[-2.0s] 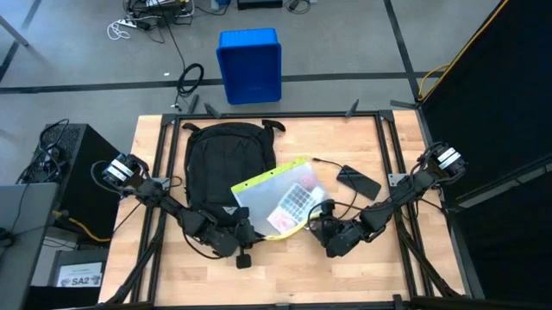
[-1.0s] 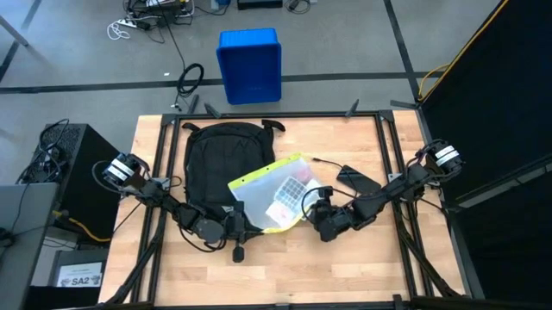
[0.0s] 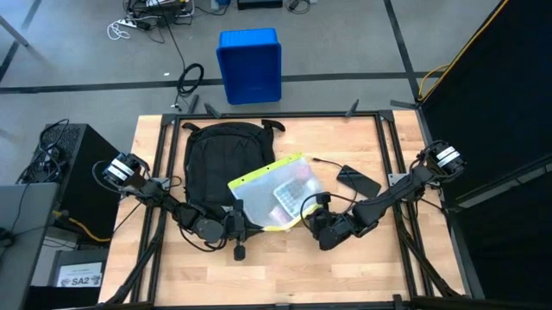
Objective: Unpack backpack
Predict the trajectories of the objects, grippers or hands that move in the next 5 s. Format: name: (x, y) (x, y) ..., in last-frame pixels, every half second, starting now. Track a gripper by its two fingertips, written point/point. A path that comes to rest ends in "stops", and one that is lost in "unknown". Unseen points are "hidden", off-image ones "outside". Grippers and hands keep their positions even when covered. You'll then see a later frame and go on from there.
white calculator: (298, 200) (298, 200) (299, 204) (301, 209) (327, 224) (357, 213) (362, 206) stops
pale pink sticky note pack: (283, 214) (283, 214) (286, 213) (290, 211) (293, 212) (298, 211) (298, 211) (298, 211) (298, 211) (298, 211) hidden
robot's right gripper: (308, 218)/(307, 217) (305, 224)/(304, 214) (301, 207)/(301, 204) (305, 217)/(305, 217) (331, 237)/(331, 237) (361, 218)/(361, 218) (360, 214)/(361, 208) (355, 222)/(357, 207) (313, 239)/(313, 224) (307, 231)/(308, 215) (301, 220)/(304, 202)

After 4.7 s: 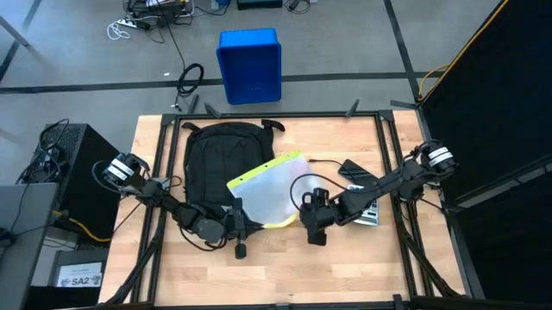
pale pink sticky note pack: (298, 211) hidden hidden hidden (330, 242) stops
robot's right gripper: (305, 226)/(307, 210) (299, 221)/(303, 201) (301, 221)/(304, 203) (307, 225)/(308, 210) (332, 250)/(329, 234) (334, 254)/(331, 232) (306, 235)/(303, 219) (299, 211)/(298, 204) (295, 209)/(292, 201) stops

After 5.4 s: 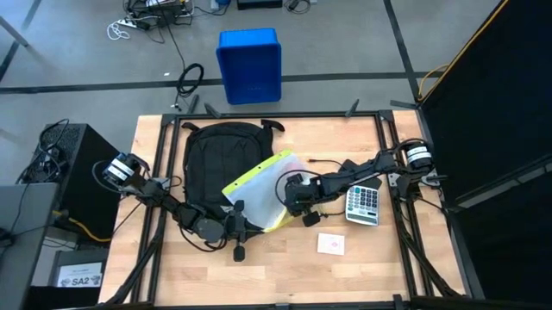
robot's right gripper: (295, 204)/(295, 203) (293, 211)/(291, 206) (292, 211)/(289, 204) (291, 209)/(291, 209) (292, 222)/(292, 222) (296, 224)/(296, 224) (297, 221)/(295, 218) (298, 224)/(295, 215) (298, 218)/(296, 213) (300, 216)/(300, 215) (304, 225)/(304, 225)

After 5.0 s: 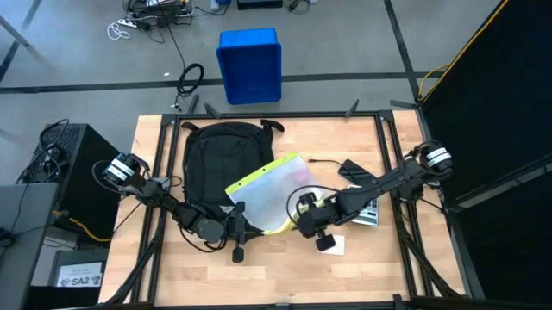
clear zipper pouch with yellow trim: (276, 193) (276, 193) (276, 193) (275, 194) (274, 196) (272, 200) (271, 205) (271, 207) (273, 205) (276, 208) (271, 205)
robot's left gripper: (265, 233)/(265, 233) (265, 233)/(265, 233) (265, 233)/(265, 233) (265, 233)/(265, 233) (265, 236)/(265, 236) (267, 251)/(267, 251) (272, 253)/(270, 260) (277, 207)/(278, 214) (272, 188)/(273, 195) (273, 210)/(274, 217) (287, 205)/(288, 211)
robot's right gripper: (304, 225)/(304, 225) (324, 237)/(324, 237) (329, 229)/(329, 227) (313, 234)/(311, 225) (301, 209)/(301, 204) (301, 205)/(302, 199) (308, 208)/(310, 199) (307, 210)/(308, 202) (304, 205)/(308, 196) (305, 212)/(308, 203) (297, 211)/(299, 204)

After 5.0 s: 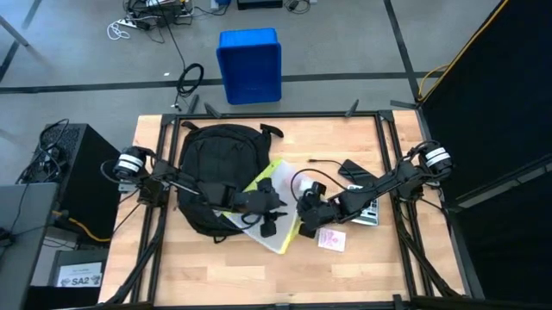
clear zipper pouch with yellow trim: (271, 205) (271, 202) (270, 199) (270, 197) (269, 195) (271, 193) stops
robot's left gripper: (287, 205)/(288, 211) (294, 213)/(294, 220) (289, 206)/(290, 213) (287, 203)/(289, 209) (285, 201)/(285, 204) (296, 198)/(296, 198) (299, 202)/(299, 202) (296, 185)/(296, 185) (292, 178)/(292, 178) (288, 147)/(288, 147) (296, 154)/(296, 154)
robot's right gripper: (297, 211)/(299, 204) (292, 208)/(293, 205) (292, 206)/(292, 204) (291, 205)/(292, 204) (295, 208)/(295, 206) (299, 210)/(299, 208) (307, 198)/(308, 195) stops

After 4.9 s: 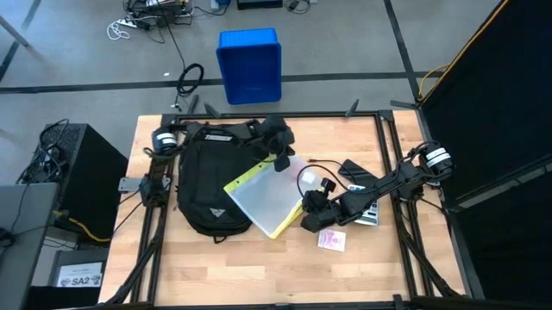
clear zipper pouch with yellow trim: (273, 191) (281, 204) (289, 227) (287, 228) (284, 229) (283, 229) (284, 228) (283, 228) (283, 232) (284, 235) (285, 237)
robot's left gripper: (295, 153)/(295, 153) (292, 171)/(292, 171) (291, 195)/(291, 195) (294, 193)/(294, 193) (301, 190)/(301, 190) (300, 187)/(300, 187) (301, 197)/(301, 197) (303, 194)/(303, 194) (300, 203)/(300, 203) (301, 206)/(301, 206) (288, 202)/(288, 202)
robot's right gripper: (304, 199)/(306, 197) (313, 194)/(315, 192) (311, 208)/(312, 205) (306, 221)/(307, 218) (304, 230)/(306, 220) (310, 220)/(313, 209) (305, 216)/(309, 203) (301, 221)/(304, 209) (300, 219)/(303, 206) (301, 221)/(303, 208) (306, 234)/(307, 222)

